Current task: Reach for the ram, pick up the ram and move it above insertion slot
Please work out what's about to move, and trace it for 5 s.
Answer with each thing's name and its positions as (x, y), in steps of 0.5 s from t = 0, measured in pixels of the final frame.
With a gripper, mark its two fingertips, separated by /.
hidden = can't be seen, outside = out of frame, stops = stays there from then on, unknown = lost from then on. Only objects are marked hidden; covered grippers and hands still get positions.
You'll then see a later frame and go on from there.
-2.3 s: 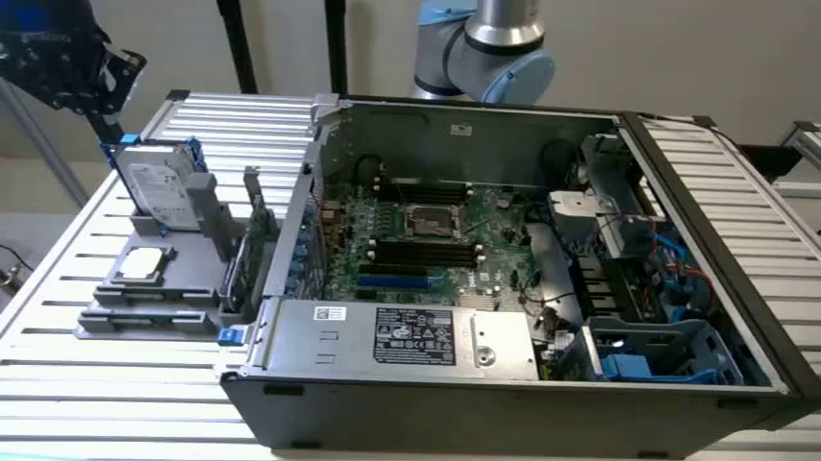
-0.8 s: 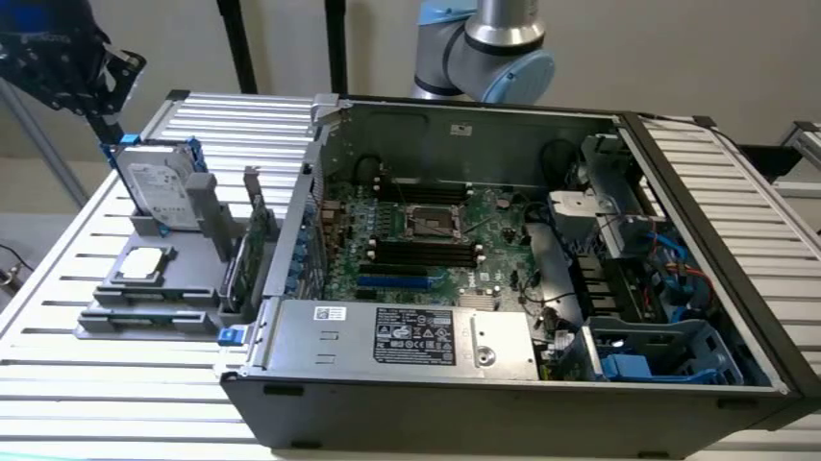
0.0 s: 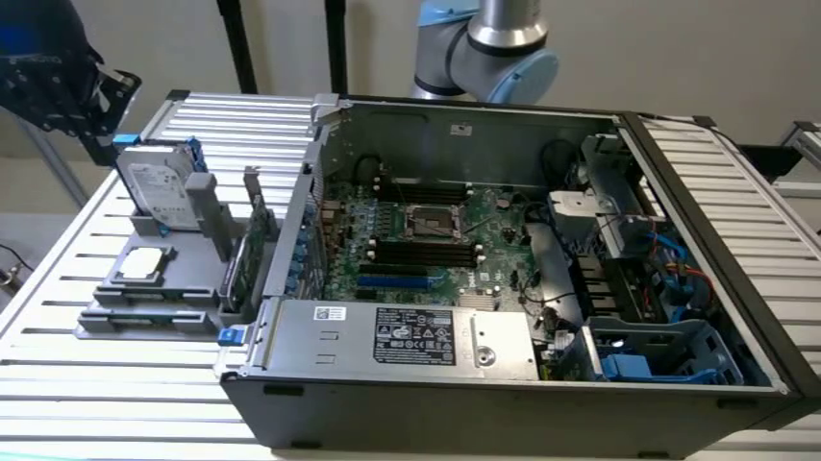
gripper: (92, 158)/(92, 158) (96, 172)/(95, 172) (97, 189)/(97, 189) (99, 209)/(98, 209) (101, 224)/(100, 224) stops

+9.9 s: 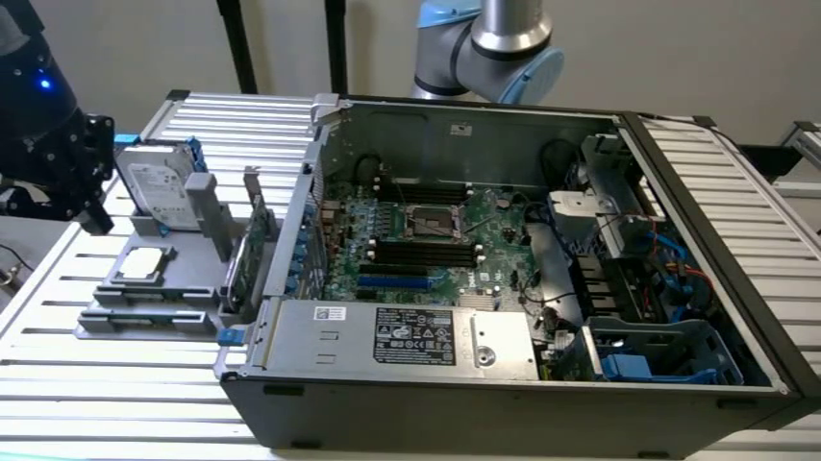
gripper: (100, 235)/(100, 235) (101, 235)/(101, 235) (103, 235)/(103, 235) (103, 235)/(103, 235) (106, 229)/(102, 241) (109, 224)/(101, 251) (113, 230)/(105, 257) (117, 236)/(109, 263) (121, 242)/(113, 269) (124, 248)/(116, 275) (127, 254)/(120, 281)

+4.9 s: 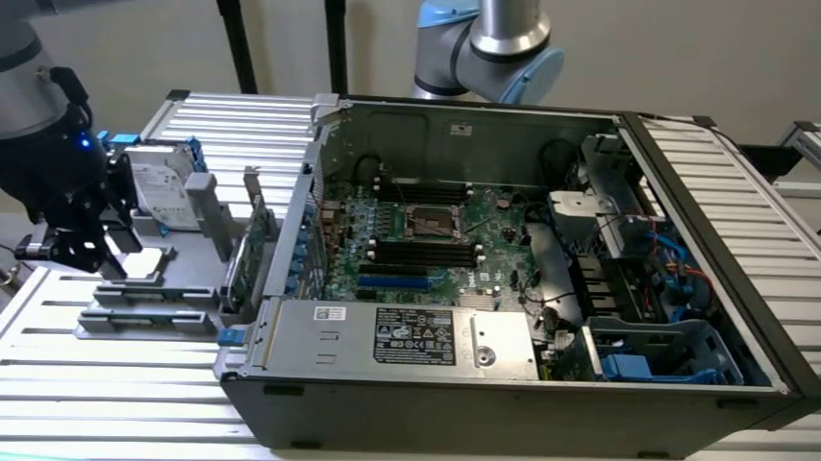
gripper: (126, 253)/(119, 280) (130, 259)/(122, 286) (133, 266)/(125, 293) (135, 273)/(128, 299) (138, 280)/(130, 307) (140, 287)/(133, 314) (143, 293)/(136, 320) (145, 299)/(139, 326) (148, 304)/(141, 330) (151, 308)/(144, 334) (151, 311)/(145, 337)

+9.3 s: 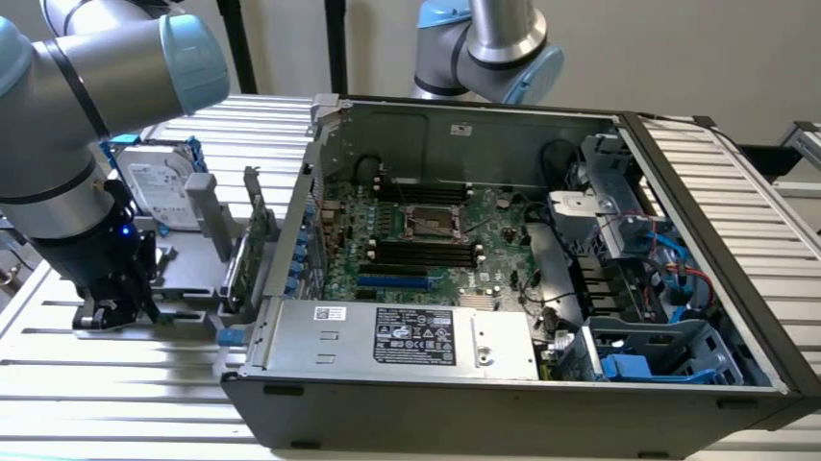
green RAM stick: (144, 319) (142, 317) (139, 315) (136, 311) (130, 304) (123, 295) (123, 283) (128, 270) (137, 257) (145, 242) (155, 226)
gripper: (147, 320)/(147, 322) (147, 320)/(147, 322) (145, 318)/(145, 320) (143, 315)/(142, 317) (139, 310)/(138, 312) (133, 301)/(132, 304) (128, 290)/(127, 293) (134, 277)/(133, 279) (145, 262)/(144, 265) (158, 246)/(157, 249) (172, 230)/(171, 232)

